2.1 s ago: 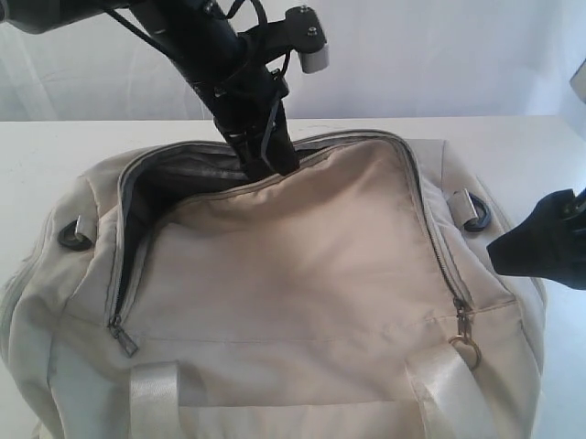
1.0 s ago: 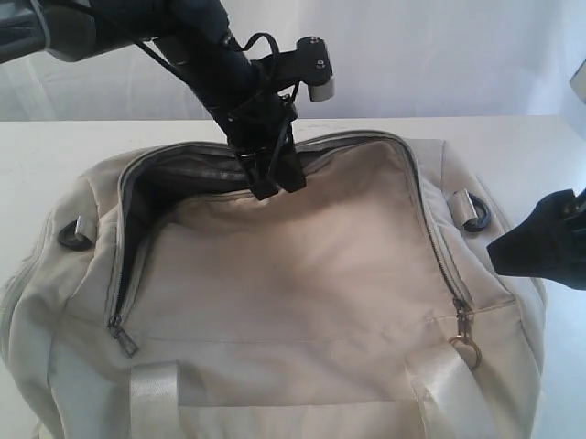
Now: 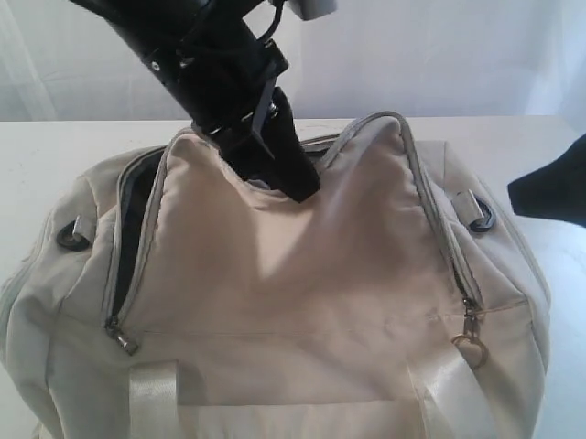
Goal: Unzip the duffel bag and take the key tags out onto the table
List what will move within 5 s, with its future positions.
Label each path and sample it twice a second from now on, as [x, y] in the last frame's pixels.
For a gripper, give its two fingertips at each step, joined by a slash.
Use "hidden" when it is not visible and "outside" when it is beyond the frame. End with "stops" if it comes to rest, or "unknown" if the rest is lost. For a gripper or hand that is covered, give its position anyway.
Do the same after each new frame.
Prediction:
robot's left gripper: [303, 184]/[306, 187] outside outside [203, 262]/[205, 268] [173, 420]/[174, 426] [169, 205]/[171, 210] [187, 418]/[188, 423] outside [231, 246]/[234, 249] [290, 244]/[292, 245] [262, 227]/[291, 265]
robot's right gripper: [513, 202]/[581, 186] [470, 141]/[528, 138] [390, 348]/[395, 345] [461, 418]/[461, 418] [463, 419]/[463, 419] [463, 419]/[463, 419] [463, 419]/[463, 419] [464, 420]/[464, 420] [498, 210]/[498, 210] [534, 197]/[534, 197] [531, 186]/[531, 186]

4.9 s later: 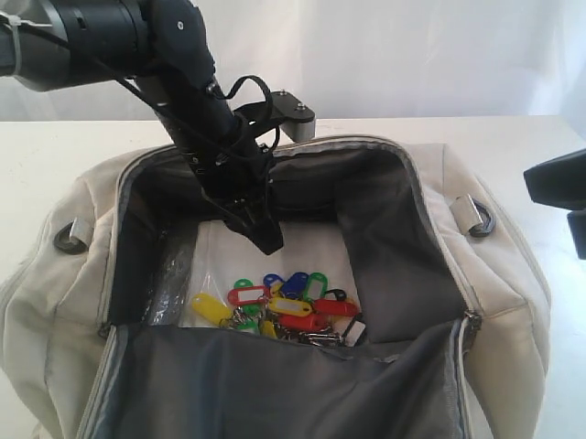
beige duffel bag: [276, 291] [276, 291] [276, 291] [276, 291] [276, 291] [276, 291] [276, 291] [276, 291] [276, 291] [278, 291] [309, 294]
ring of colourful key tags: [280, 309] [275, 302] [270, 295] [269, 276] [289, 213] [226, 149] [59, 124] [2, 160] hidden [24, 335] [66, 346]
robot's left gripper: [267, 230]/[283, 248] [290, 281]/[302, 337] [295, 294]/[302, 325] [289, 221]/[296, 250] [291, 144]/[299, 170] [222, 48]/[234, 78] outside/[11, 14] outside outside [9, 272]/[26, 289] [143, 281]/[155, 298]
robot's right gripper: [531, 187]/[531, 187] [531, 185]/[531, 185] [531, 185]/[531, 185] [532, 185]/[532, 185] [532, 185]/[532, 185] [534, 186]/[534, 186] [535, 190]/[535, 190] [516, 192]/[516, 192] [436, 222]/[436, 222] stops

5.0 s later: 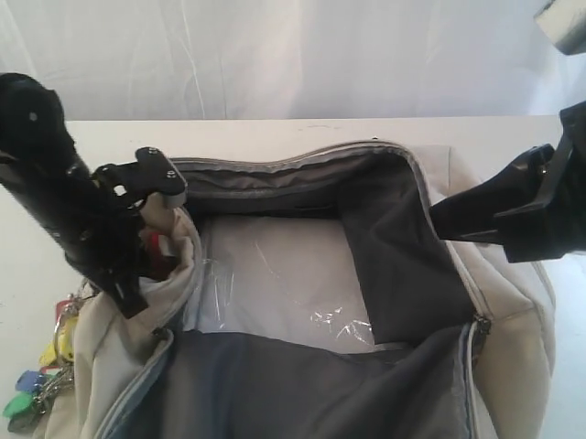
beige duffel bag: [309, 294] [377, 298] [368, 289] stops
ring of colourful key tags: [66, 346] [168, 315] [99, 252] [97, 306] stops
robot's left gripper: [143, 281]/[155, 298] [254, 258]/[266, 274] [111, 196]/[125, 209] [120, 245]/[141, 266] [25, 136]/[60, 164] outside outside outside outside outside outside
robot's right gripper: [435, 224]/[436, 224] [436, 226]/[436, 226] [437, 227]/[437, 227] [437, 227]/[437, 227] [441, 225]/[441, 225] outside outside stops

